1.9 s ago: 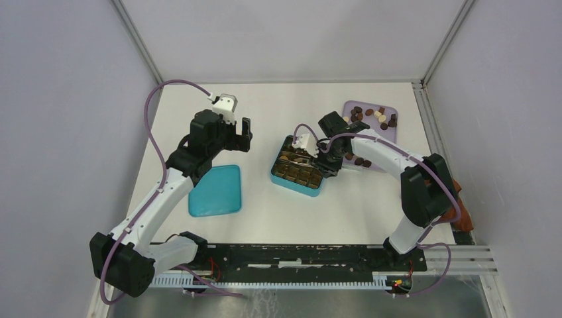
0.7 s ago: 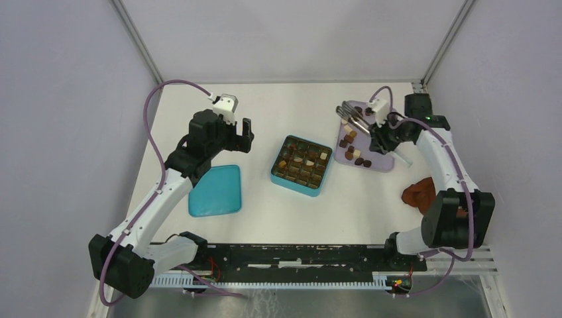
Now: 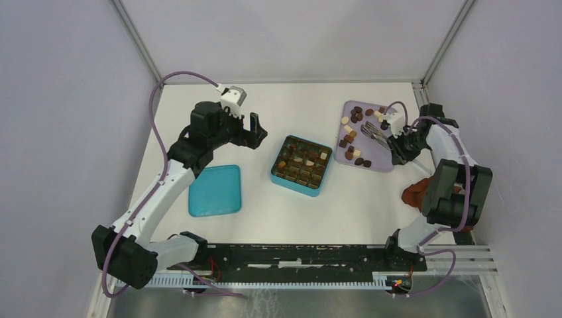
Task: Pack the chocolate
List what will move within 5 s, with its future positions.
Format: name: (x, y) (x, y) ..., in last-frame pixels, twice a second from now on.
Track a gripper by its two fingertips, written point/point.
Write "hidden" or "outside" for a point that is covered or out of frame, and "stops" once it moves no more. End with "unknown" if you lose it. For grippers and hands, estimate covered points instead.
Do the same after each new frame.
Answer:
metal tongs with white handle: (396, 148) (391, 159) (386, 155) (385, 152) (384, 149) (382, 146) (381, 142) (353, 154) (336, 164) (331, 168) (330, 170)
brown square chocolate: (349, 139) (349, 139) (349, 139) (350, 137) (351, 135) (351, 131) (347, 123) (315, 138) (295, 155) (292, 161) (291, 163)
robot's left gripper: (245, 124)/(266, 132) (244, 125)/(266, 133) (244, 127)/(266, 135) (244, 127)/(265, 135) (243, 126)/(265, 134) (243, 126)/(265, 134) (250, 137)/(270, 145) (254, 147)/(272, 152) (256, 157)/(268, 157) (260, 163)/(272, 163) (264, 160)/(275, 161)
robot's right gripper: (393, 163)/(398, 159) (391, 172)/(395, 168) (386, 169)/(391, 163) (382, 163)/(386, 158) (382, 161)/(386, 157) (383, 161)/(387, 157) (380, 155)/(384, 150) (354, 167)/(356, 161) (335, 177)/(336, 171) (335, 183)/(336, 177) (336, 183)/(337, 177)

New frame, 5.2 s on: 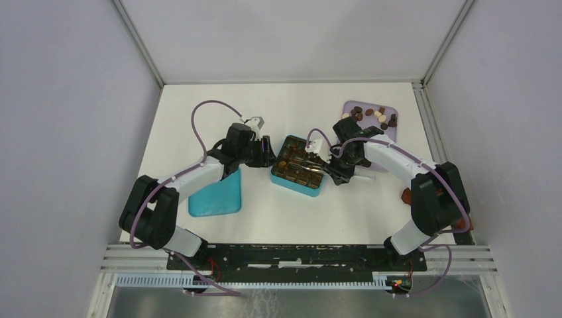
metal tongs with white handle: (330, 170) (330, 170) (356, 155) (378, 150) (390, 161) (389, 160) (387, 160) (385, 157) (385, 155) (386, 151) (381, 145)
small brown chocolate: hidden hidden hidden (351, 148) (351, 148) (351, 148) (351, 148) (353, 146) (354, 143) (356, 138) (349, 131)
robot's left gripper: (267, 160)/(277, 160) (266, 160)/(277, 160) (259, 149)/(275, 150) (251, 126)/(272, 133) (240, 147)/(261, 155) stops
robot's right gripper: (336, 183)/(337, 177) (335, 184)/(337, 177) (339, 176)/(340, 170) (378, 164)/(382, 160) (389, 176)/(393, 172) (390, 175)/(394, 170) (386, 174)/(391, 169) (386, 170)/(390, 166) (389, 167)/(393, 163) (390, 164)/(394, 160) (388, 155)/(392, 151)

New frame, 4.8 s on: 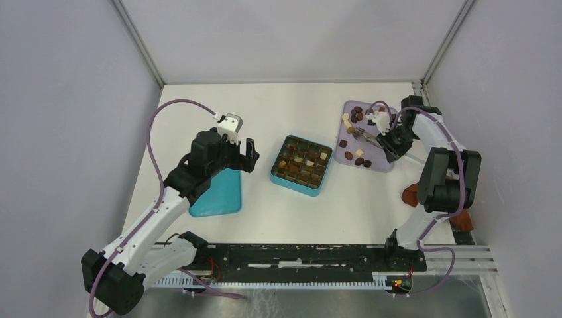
metal tongs with white handle: (387, 147) (370, 142) (354, 157) (345, 169) (341, 171) (340, 173) (341, 166) (373, 153) (382, 158) stops
small brown chocolate: (357, 134) (333, 127) (315, 144) (303, 160) (298, 162) stops
robot's right gripper: (389, 160)/(393, 157) (378, 149)/(382, 145) (351, 172)/(352, 167) (348, 184)/(349, 179) (347, 184)/(348, 179) (346, 185)/(348, 179) (344, 180)/(346, 174) (373, 165)/(377, 159) (387, 171)/(391, 165) stops

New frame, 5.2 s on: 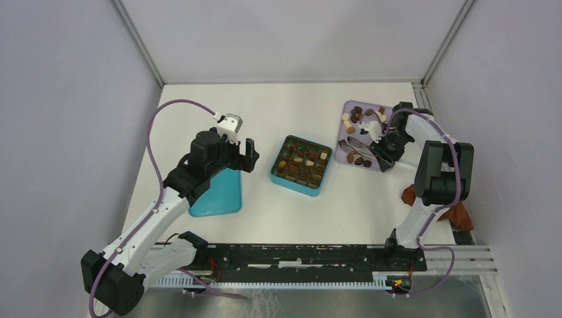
metal tongs with white handle: (379, 156) (379, 155) (379, 153) (380, 151) (376, 147) (356, 170) (355, 173) (355, 176) (354, 175) (371, 145) (379, 142)
dark square chocolate: (342, 143) (344, 142) (345, 141) (347, 139) (337, 133) (313, 162) (312, 166) stops
robot's right gripper: (382, 170)/(386, 164) (377, 169)/(382, 162) (380, 164)/(382, 163) (381, 163)/(384, 160) (376, 160)/(379, 155) (360, 183)/(361, 178) (359, 187)/(361, 182) (359, 190)/(362, 183) (357, 189)/(360, 182) (368, 158)/(372, 152) (386, 159)/(392, 154)

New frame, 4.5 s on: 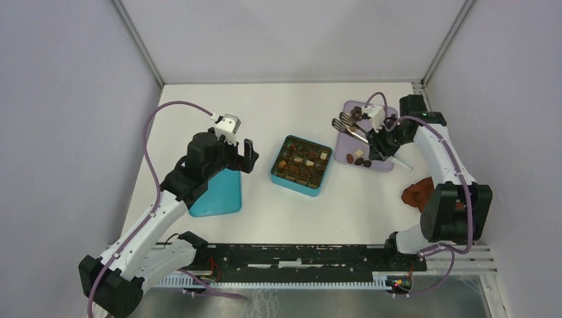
metal tongs with white handle: (372, 143) (380, 142) (387, 140) (387, 139) (384, 137) (380, 133) (378, 132) (377, 133) (375, 135) (373, 137) (340, 157)
dark round chocolate: (354, 119) (354, 119) (354, 119) (354, 119) (354, 119) (355, 116) (354, 114) (352, 113) (348, 112) (343, 112) (303, 141)
robot's right gripper: (369, 158)/(374, 152) (386, 159)/(392, 154) (385, 153)/(391, 150) (383, 152)/(388, 150) (380, 150)/(386, 147) (377, 147)/(383, 144) (375, 145)/(380, 142) (377, 147)/(381, 145) (381, 148)/(385, 146) (371, 149)/(375, 146) (337, 171)/(339, 166)

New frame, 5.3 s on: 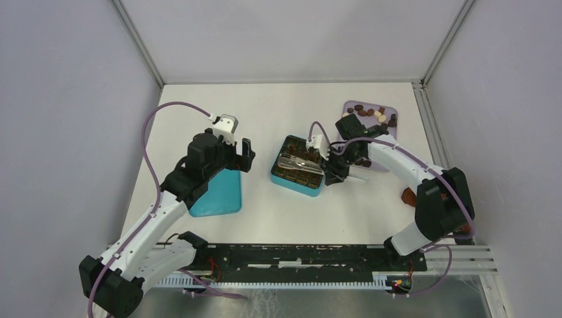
metal tongs with white handle: (322, 171) (319, 175) (316, 172) (314, 169) (312, 169) (321, 164) (338, 155) (357, 146) (385, 143) (385, 135) (385, 141)
robot's right gripper: (326, 182)/(327, 178) (324, 186)/(325, 181) (322, 185)/(323, 180) (319, 177)/(320, 172) (318, 181)/(319, 176) (318, 181)/(319, 174) (318, 177)/(319, 170) (360, 157)/(365, 152) (382, 157)/(388, 153) (385, 145)/(390, 142) (387, 150)/(390, 148)

